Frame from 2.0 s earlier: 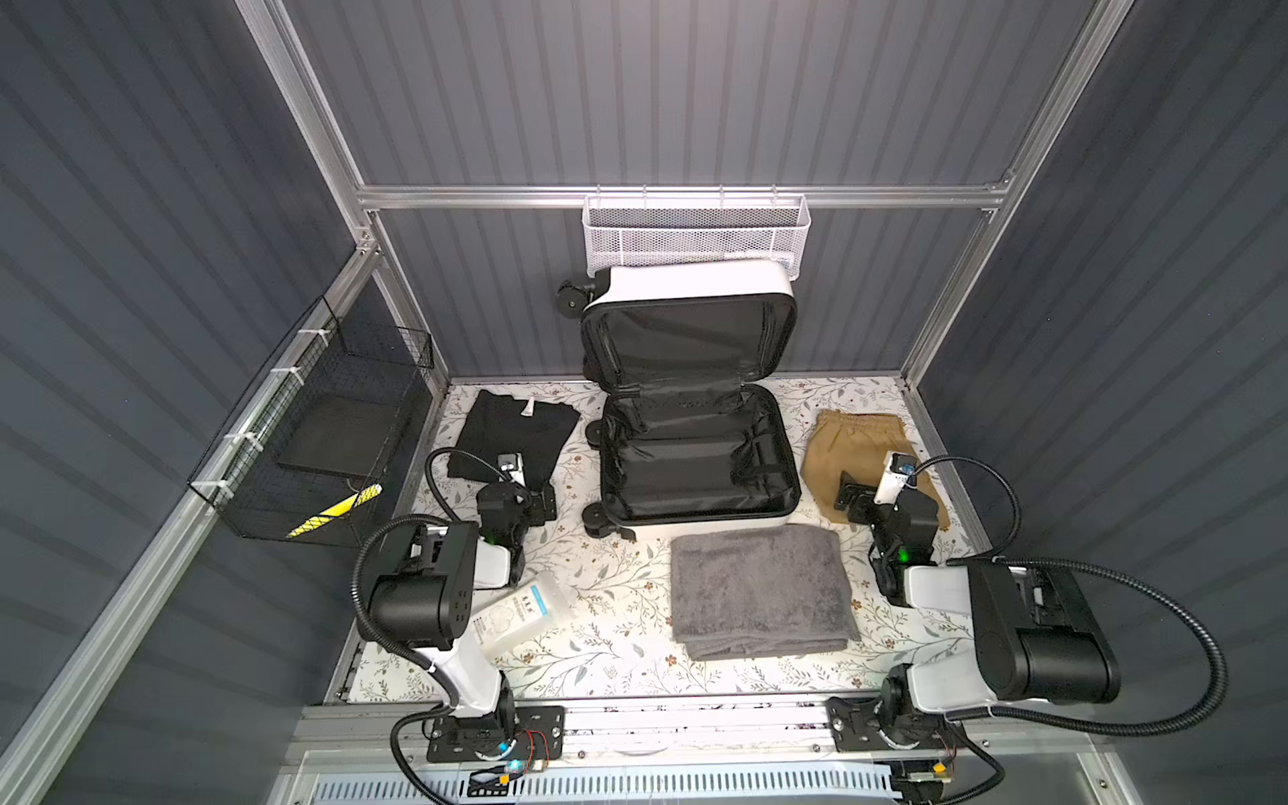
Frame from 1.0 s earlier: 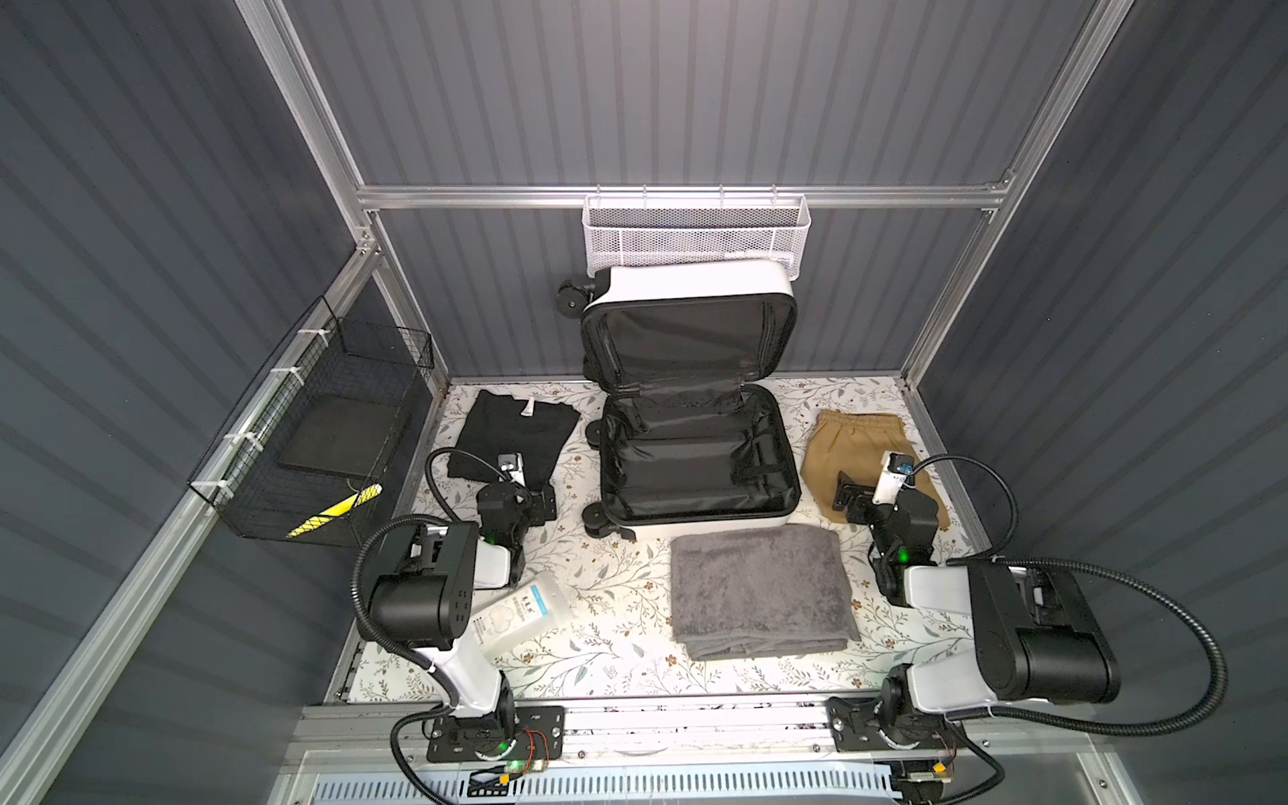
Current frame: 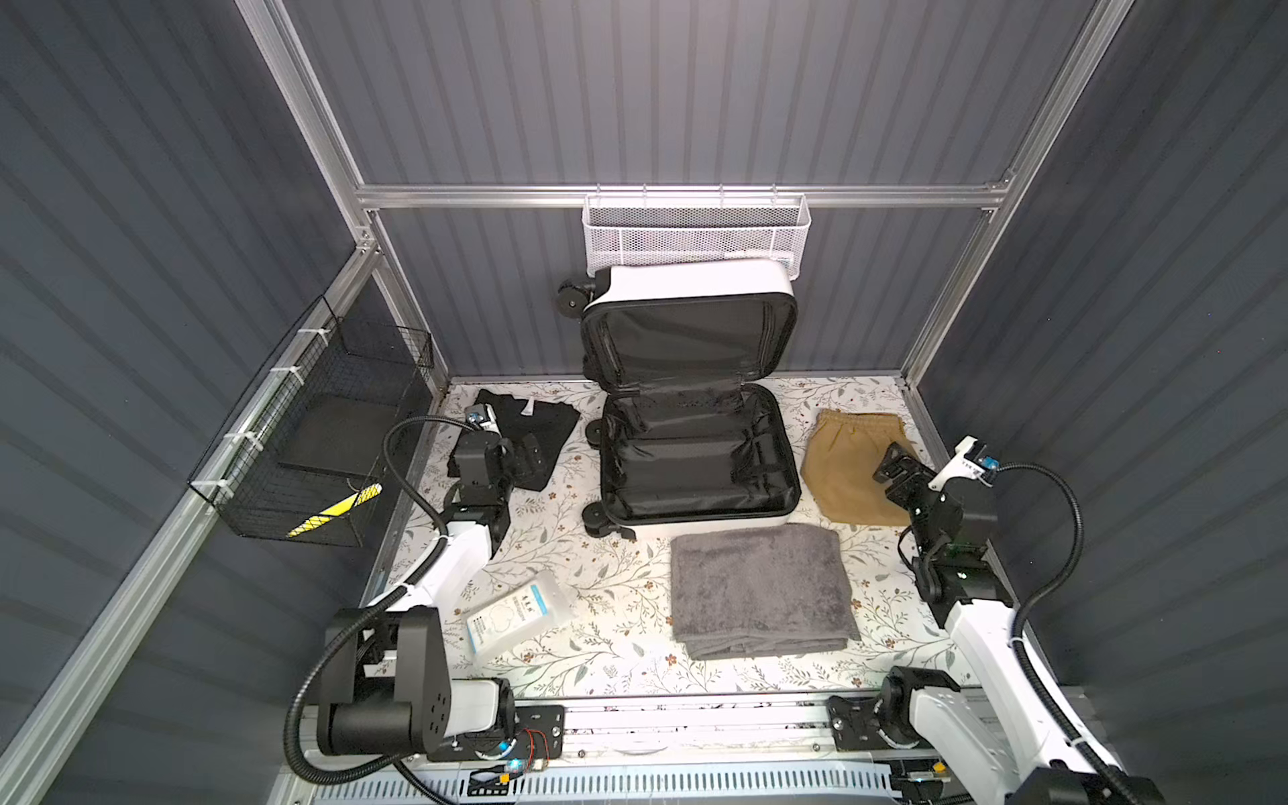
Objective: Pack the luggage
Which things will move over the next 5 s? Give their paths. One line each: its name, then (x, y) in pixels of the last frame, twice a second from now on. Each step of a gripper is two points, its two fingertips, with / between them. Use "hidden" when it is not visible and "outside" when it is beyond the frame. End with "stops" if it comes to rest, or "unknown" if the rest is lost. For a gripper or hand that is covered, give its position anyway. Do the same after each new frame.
gray folded towel: (761, 590) (761, 590) (761, 590) (761, 590) (761, 590) (761, 590) (761, 590) (759, 590) (781, 582) (771, 529) (731, 463)
robot's left gripper: (482, 451)/(532, 438) (527, 459)/(575, 444) (582, 507)/(629, 492) (635, 559)/(684, 556) (654, 575)/(695, 574) (660, 575)/(698, 575) (674, 567)/(706, 567) (698, 568)/(699, 568) (721, 552)/(722, 552) (692, 487)/(694, 487) (653, 428)/(654, 428)
robot's right gripper: (891, 445)/(936, 472) (841, 476)/(871, 497) (830, 533)/(859, 557) (834, 553)/(865, 580) (830, 568)/(858, 593) (821, 573)/(848, 596) (812, 578)/(834, 597) (815, 583)/(819, 586) (829, 566)/(831, 569) (837, 528)/(840, 531) (793, 452)/(796, 455)

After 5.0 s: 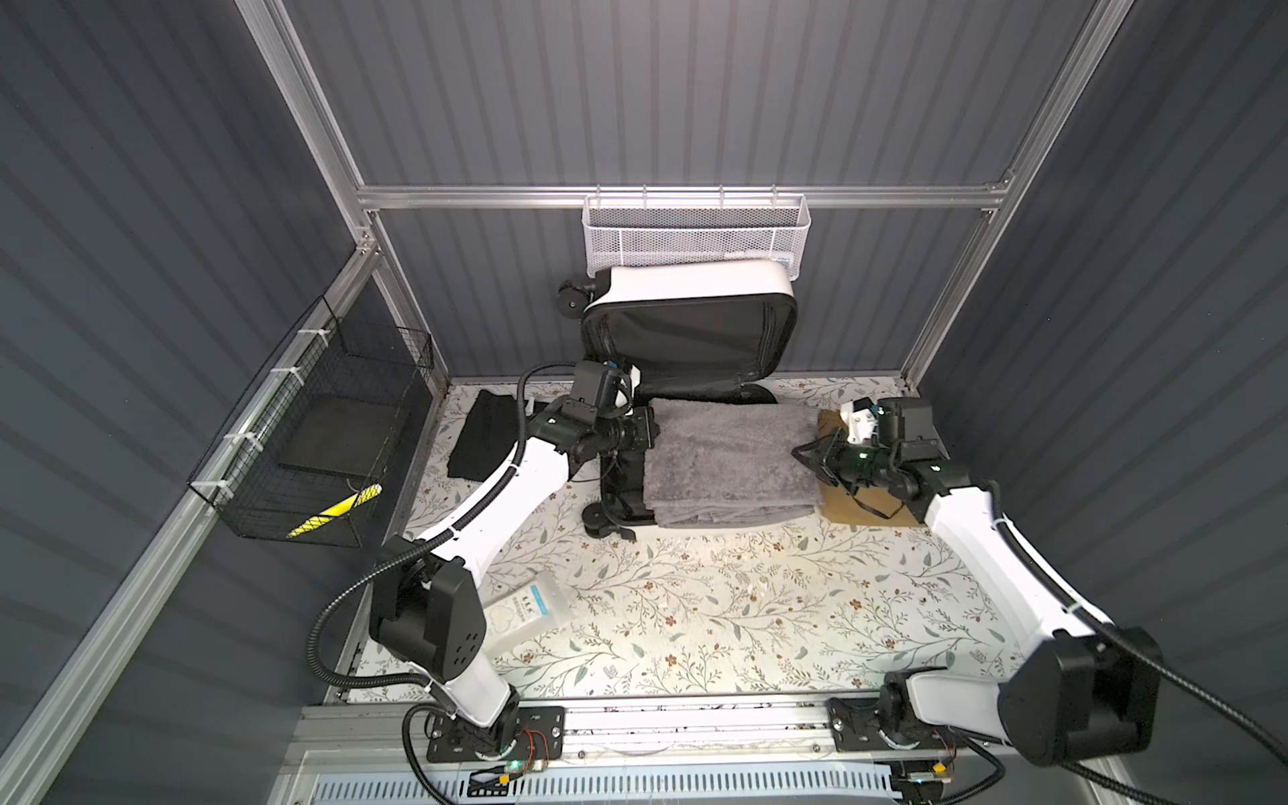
gray folded towel: (731, 463) (702, 451) (699, 456) (697, 461) stops
robot's left gripper: (653, 428)/(654, 428) (631, 424)/(632, 423) (627, 442)/(628, 441) (610, 428)/(644, 425) (620, 421)/(660, 413) (633, 454)/(672, 445) (633, 451)/(671, 442) (629, 448)/(669, 440) (628, 438)/(669, 431) (616, 490)/(659, 483) (628, 487)/(668, 479)
robot's right gripper: (793, 452)/(796, 455) (754, 435)/(757, 437) (738, 448)/(747, 455) (746, 423)/(771, 438) (720, 431)/(743, 446) (716, 445)/(739, 462) (721, 440)/(744, 456) (720, 451)/(743, 467) (761, 423)/(785, 440) (798, 477)/(823, 498) (848, 460)/(872, 485)

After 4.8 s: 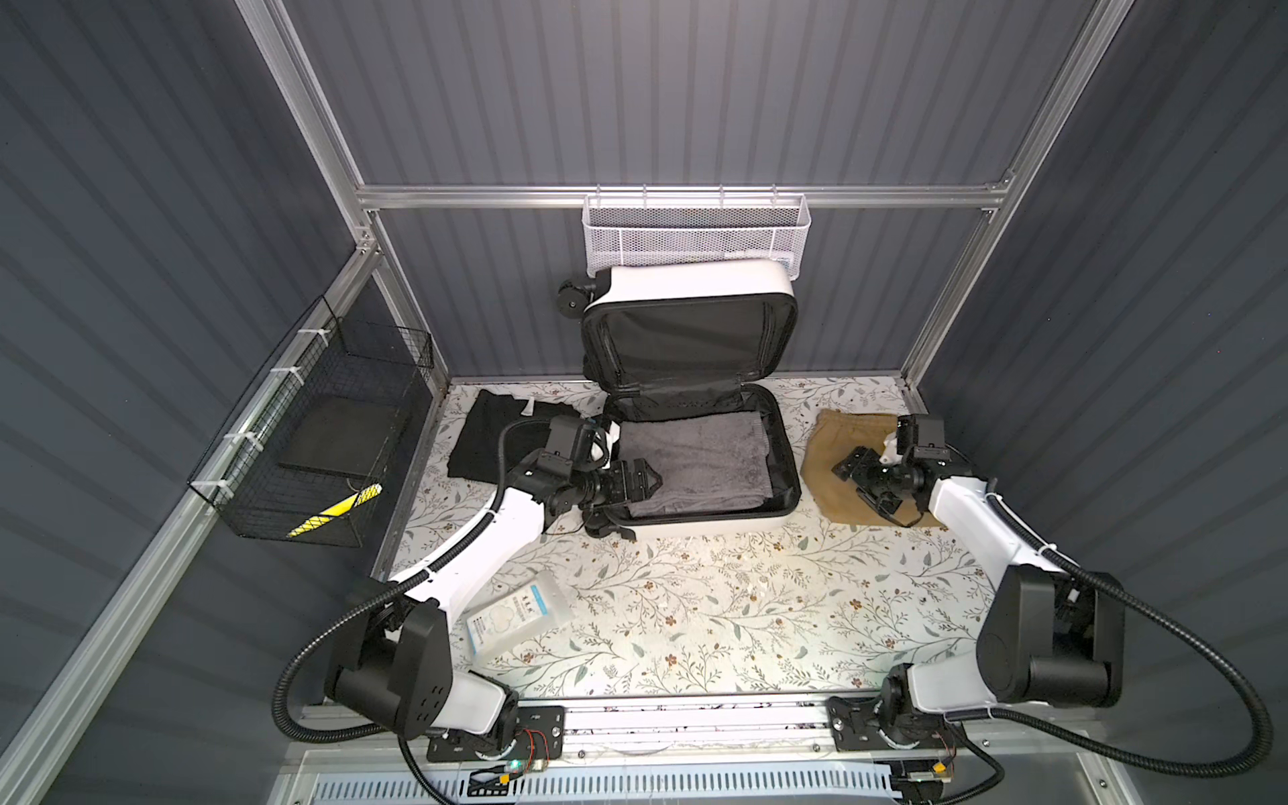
tan folded shorts: (867, 471) (867, 471) (867, 471) (868, 472) (869, 473) (869, 475) (870, 488) (875, 527) (867, 566) stops
robot's left gripper: (620, 490)/(661, 482) (643, 487)/(682, 479) (660, 478)/(699, 472) (671, 480)/(712, 476) (674, 487)/(714, 482) (678, 473)/(718, 469) (674, 466)/(716, 463) (665, 468)/(706, 465) (686, 490)/(728, 492) (722, 529)/(768, 536) (753, 557)/(800, 567)
robot's right gripper: (834, 468)/(859, 493) (846, 462)/(869, 488) (857, 483)/(876, 512) (862, 517)/(881, 550) (869, 436)/(891, 463) (845, 454)/(868, 477) (846, 485)/(871, 508) (849, 523)/(877, 547) (837, 559)/(868, 584) (852, 524)/(883, 552) (873, 564)/(901, 597)

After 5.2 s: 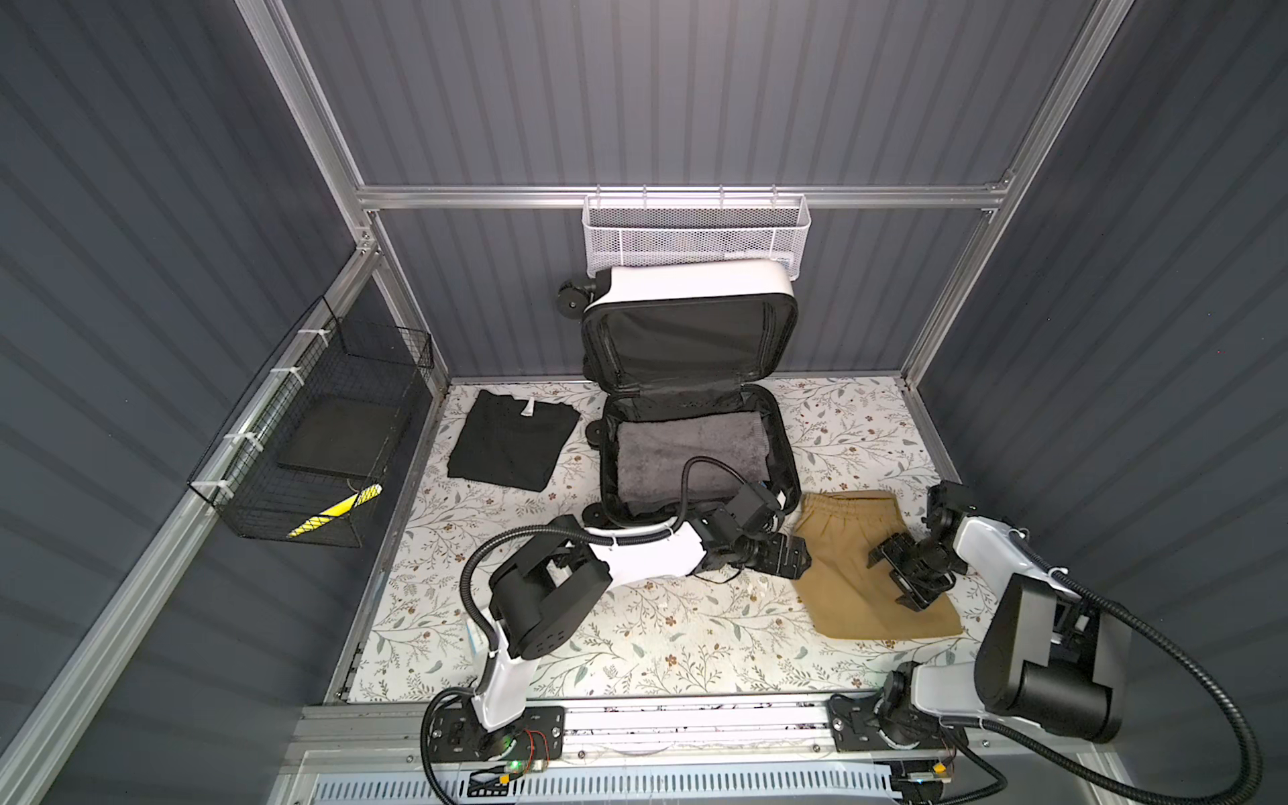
white hard-shell suitcase with black lining: (690, 394) (690, 394) (690, 396) (690, 398) (692, 414) (696, 434) stops
robot's left gripper: (764, 554)/(810, 563) (786, 553)/(832, 563) (809, 544)/(851, 551) (831, 553)/(837, 554) (830, 555)/(831, 555) (818, 555)/(862, 567) (812, 523)/(860, 543) (679, 491)/(730, 495) (586, 510)/(629, 482) (579, 500)/(612, 465) (582, 500)/(612, 465)
robot's right gripper: (870, 567)/(897, 600) (870, 567)/(895, 601) (870, 568)/(895, 602) (870, 568)/(895, 602) (870, 530)/(892, 564) (865, 533)/(886, 567) (859, 554)/(882, 587) (852, 497)/(870, 529) (830, 473)/(847, 502) stops

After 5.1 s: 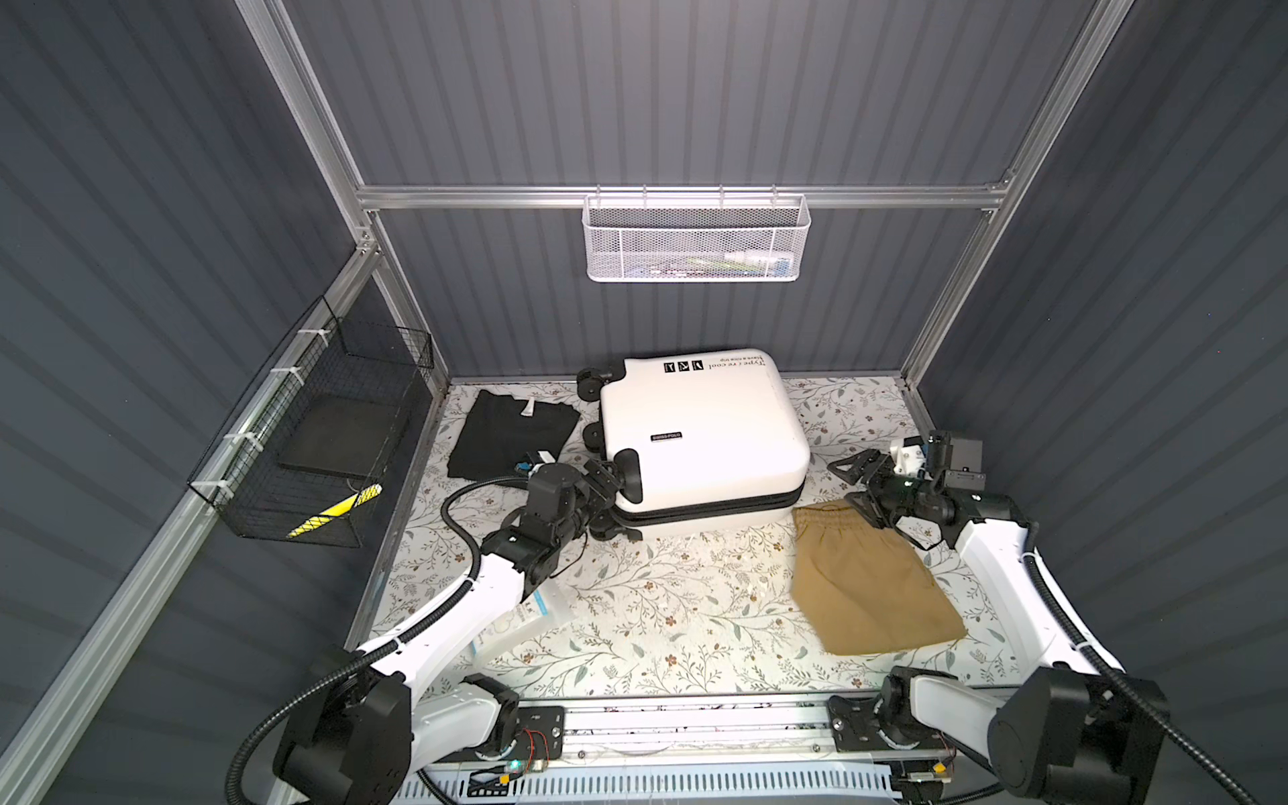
robot's left gripper: (584, 500)/(613, 466) (590, 486)/(614, 457) (589, 455)/(613, 427) (576, 494)/(602, 460) (595, 503)/(620, 470) (601, 494)/(618, 471) (603, 483)/(620, 459) (612, 435)/(629, 412) (614, 422)/(632, 399) (609, 417)/(638, 385) (575, 420)/(616, 399)
robot's right gripper: (829, 466)/(844, 495) (829, 470)/(843, 498) (817, 484)/(830, 511) (818, 482)/(830, 509) (818, 482)/(830, 509) (818, 482)/(830, 509) (818, 484)/(831, 510) (810, 503)/(811, 505) (779, 470)/(779, 471) (759, 415)/(760, 416) (747, 362)/(747, 363)

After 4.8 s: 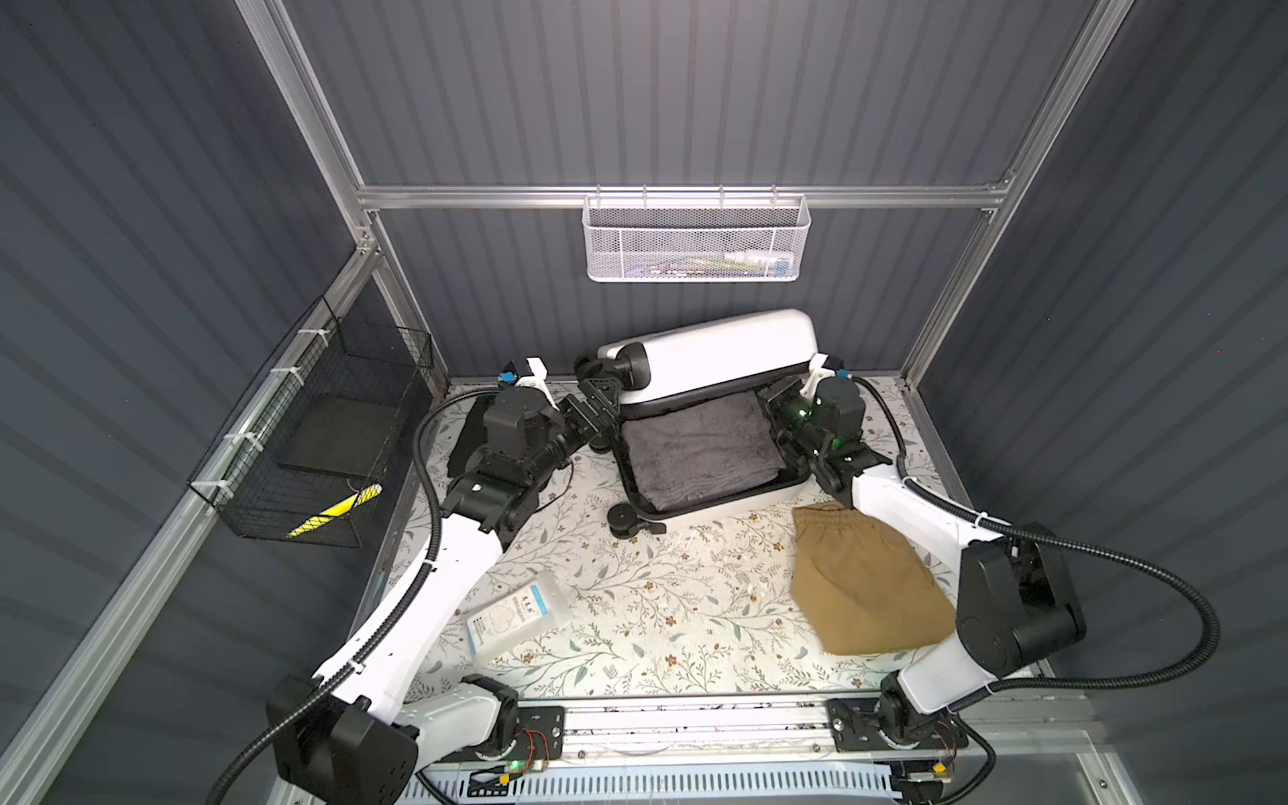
gray folded towel: (704, 451) (704, 451) (704, 451) (704, 451) (692, 460) (678, 470) (664, 480) stops
white hard-shell suitcase with black lining: (704, 417) (701, 406) (699, 401) (698, 400) (686, 409) (671, 419) (656, 429) (654, 426) (647, 421) stops
robot's left gripper: (583, 413)/(618, 385) (627, 455)/(673, 458) (678, 483)/(721, 498) (703, 487)/(738, 508) (712, 507)/(718, 512) (697, 532)/(700, 534) (665, 507)/(706, 534) (608, 464)/(660, 477) (589, 401)/(643, 406) stops
robot's right gripper: (750, 374)/(751, 375) (741, 347)/(742, 348) (736, 342)/(737, 343) (735, 343)/(735, 344) (734, 345)/(735, 346) (710, 378)/(711, 379) (705, 365)/(705, 366) (699, 354)/(700, 355) (710, 381)/(714, 385) (715, 447)/(726, 452) (740, 479)/(752, 482)

